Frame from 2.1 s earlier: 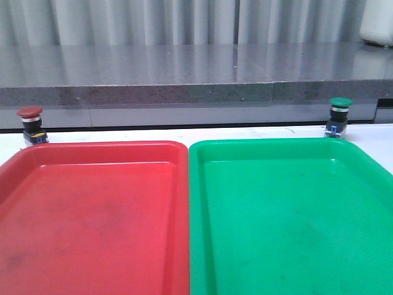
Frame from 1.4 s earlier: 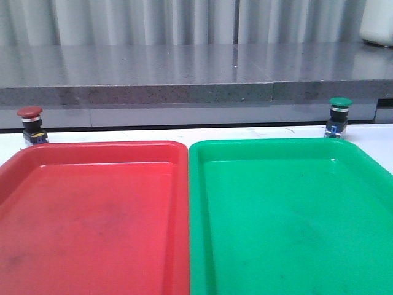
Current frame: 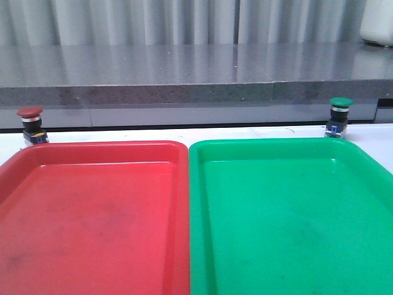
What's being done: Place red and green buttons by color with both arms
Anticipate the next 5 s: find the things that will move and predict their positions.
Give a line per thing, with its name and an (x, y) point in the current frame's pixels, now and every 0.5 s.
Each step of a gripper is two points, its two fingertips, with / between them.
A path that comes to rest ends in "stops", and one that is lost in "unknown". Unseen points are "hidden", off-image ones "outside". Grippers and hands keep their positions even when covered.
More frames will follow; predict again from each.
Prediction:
red push button: (33, 126) (33, 126) (33, 126) (33, 126) (33, 126) (35, 125) (24, 83) (30, 82) (72, 154) (93, 187) (93, 187)
robot's left gripper: outside outside outside outside (7, 114)/(41, 116) (24, 123)/(44, 124) (5, 53)/(27, 54) outside/(22, 58) (77, 152)/(101, 155) (83, 189)/(114, 196) (64, 102)/(107, 106)

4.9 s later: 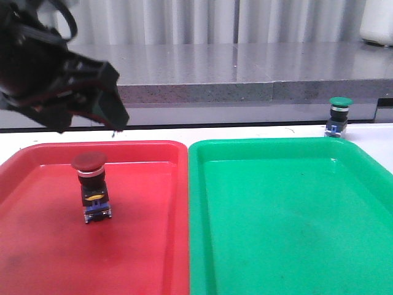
green push button: (338, 118) (338, 118) (338, 118) (338, 118) (338, 118) (338, 118) (340, 113) (344, 93) (333, 54) (321, 145) (316, 166)
robot's left gripper: (71, 123)/(113, 128) outside outside stops
robot's right gripper: outside outside outside outside outside (348, 60)/(385, 64) (332, 94)/(357, 97) (343, 54)/(364, 56) (322, 8)/(346, 10) (297, 105)/(322, 103) (286, 138)/(310, 136)

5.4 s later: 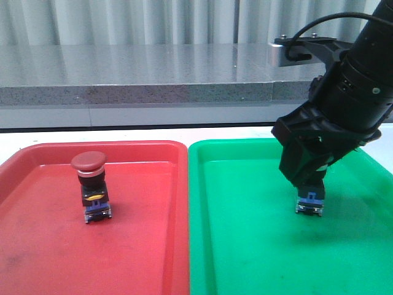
robot's right gripper: (280, 142)/(313, 138) (293, 82)/(332, 81) outside outside outside outside outside outside outside outside outside

